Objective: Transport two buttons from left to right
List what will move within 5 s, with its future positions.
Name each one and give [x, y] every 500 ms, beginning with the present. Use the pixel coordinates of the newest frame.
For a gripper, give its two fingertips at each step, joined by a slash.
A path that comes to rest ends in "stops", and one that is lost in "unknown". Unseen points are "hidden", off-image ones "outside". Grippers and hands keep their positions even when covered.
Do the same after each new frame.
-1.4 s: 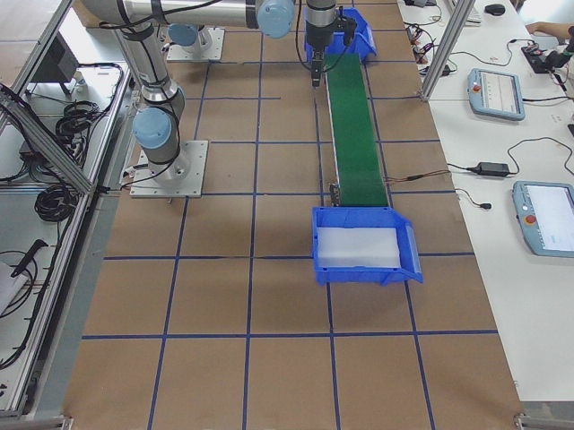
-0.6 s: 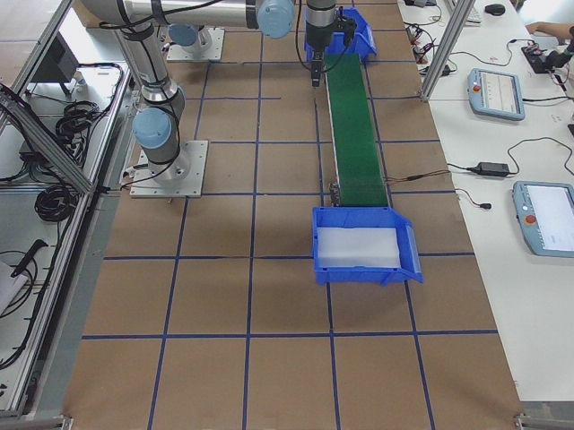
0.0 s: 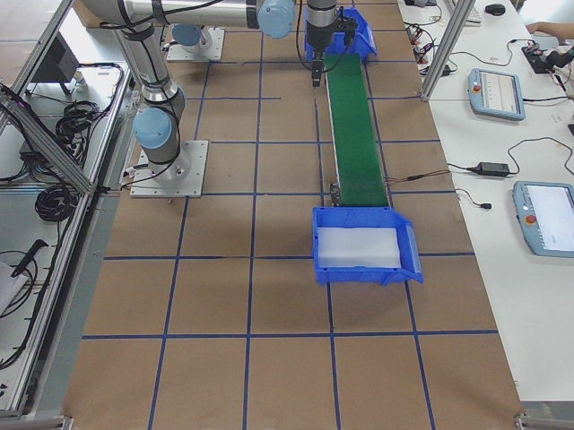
robot's left gripper: outside outside [335, 0]/[338, 12] [338, 7]/[341, 19] [338, 14]/[342, 25] [335, 19]/[338, 29] [335, 24]/[337, 29] [337, 14]/[338, 19] [337, 6]/[339, 11] [338, 21]/[340, 26] [340, 42]/[342, 47]

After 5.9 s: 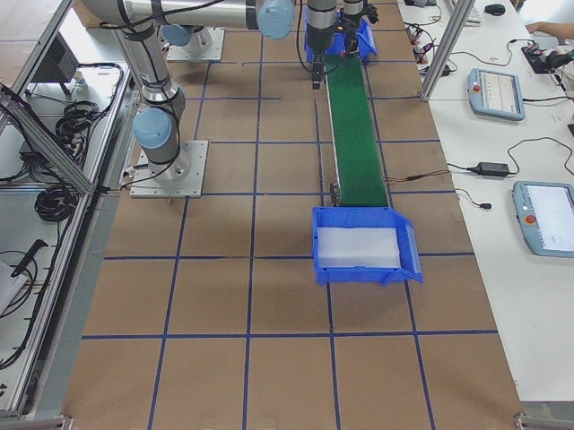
red push button: [350, 56] [350, 58] [350, 61] [350, 63] [350, 66] [351, 68] [351, 70] [351, 72] [351, 74] [352, 76] [352, 79]
robot's left gripper: [347, 53]/[350, 58] [347, 53]/[350, 60] [346, 39]/[351, 51] [349, 9]/[354, 20] [349, 12]/[354, 22] [344, 20]/[348, 31] [340, 21]/[344, 31] [337, 24]/[341, 34] [336, 28]/[339, 35] [340, 24]/[341, 29] [338, 5]/[340, 10]

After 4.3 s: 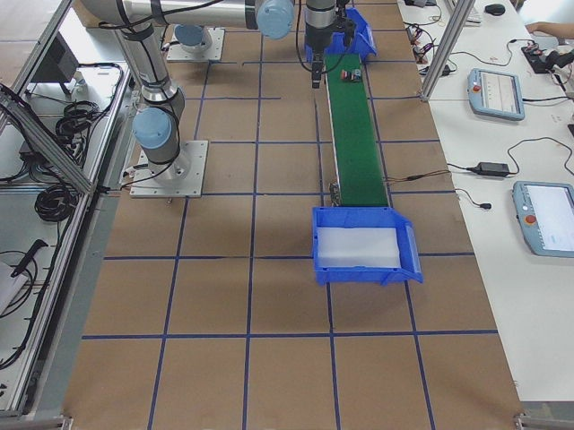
red push button: [352, 75] [352, 78] [352, 80] [352, 82] [353, 85] [353, 87] [354, 89] [354, 92] [354, 94] stops
robot's left gripper: [337, 29]/[339, 33] [340, 14]/[341, 19] [339, 3]/[341, 8] [343, 9]/[345, 14] [344, 25]/[347, 30] [346, 38]/[349, 44] [347, 44]/[349, 49] [348, 45]/[350, 51] [347, 42]/[352, 52] [349, 32]/[354, 44] [343, 1]/[348, 13]

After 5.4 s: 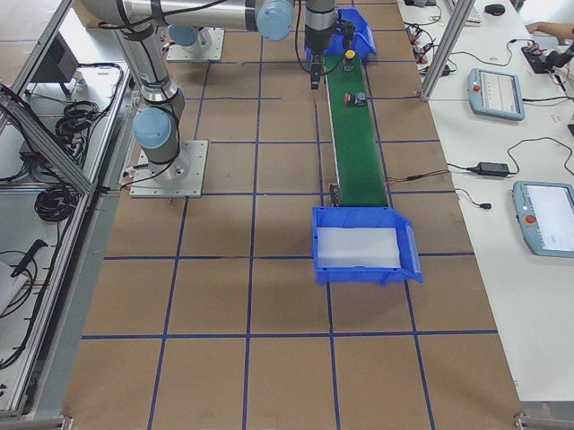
red push button: [355, 99] [356, 102] [356, 104] [356, 106] [357, 109] [357, 111] [358, 114] [358, 116] [359, 118] stops
yellow push button: [349, 61] [349, 63] [350, 65] [350, 66] [350, 69] [351, 71] [351, 73] [351, 75] [351, 76] stops
robot's left gripper: outside outside outside outside/[343, 2] [343, 9]/[349, 22] [349, 20]/[354, 33] [353, 26]/[359, 39] [353, 27]/[359, 40] [355, 29]/[361, 42] [356, 30]/[363, 42] [353, 23]/[359, 36]
robot's right gripper: [316, 72]/[314, 89] [316, 72]/[314, 89] [316, 72]/[314, 89] [316, 72]/[315, 90] [316, 72]/[315, 90] [316, 73]/[315, 90] [316, 72]/[315, 90] [316, 73]/[315, 90] [316, 73]/[315, 90] [322, 77]/[320, 96] [347, 96]/[346, 115]

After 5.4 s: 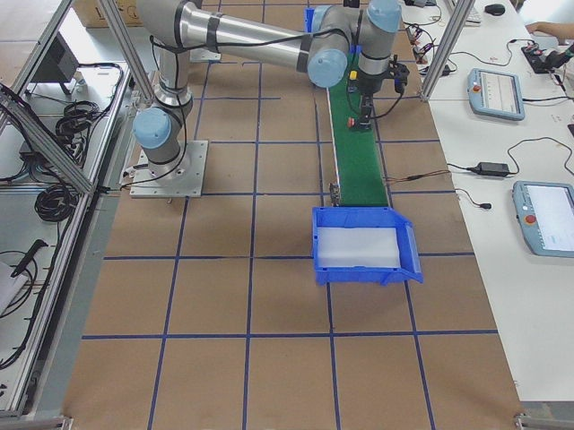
red push button: [360, 124] hidden hidden hidden hidden hidden [362, 141] [363, 143] [363, 146] [364, 148] [364, 151]
robot's left gripper: outside/[342, 9] outside outside outside outside stops
robot's right gripper: [374, 122]/[373, 142] [379, 142]/[378, 162] [374, 145]/[375, 165] [370, 145]/[372, 165] stops

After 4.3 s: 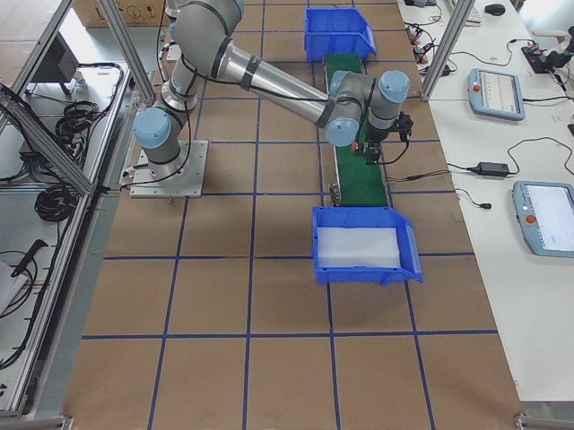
red push button: [363, 147] [364, 150] [365, 153] [365, 156] [368, 163] [374, 176] [380, 189] [379, 205] [370, 226] [360, 247] [357, 254]
robot's right gripper: [368, 142]/[369, 163] [369, 142]/[369, 163] [368, 142]/[369, 163] [365, 144]/[366, 165] [363, 148]/[364, 167] [365, 155]/[366, 164] [378, 170]/[379, 179] [378, 210]/[378, 221] [367, 237]/[368, 248] [357, 244]/[359, 255] [355, 249]/[357, 260]

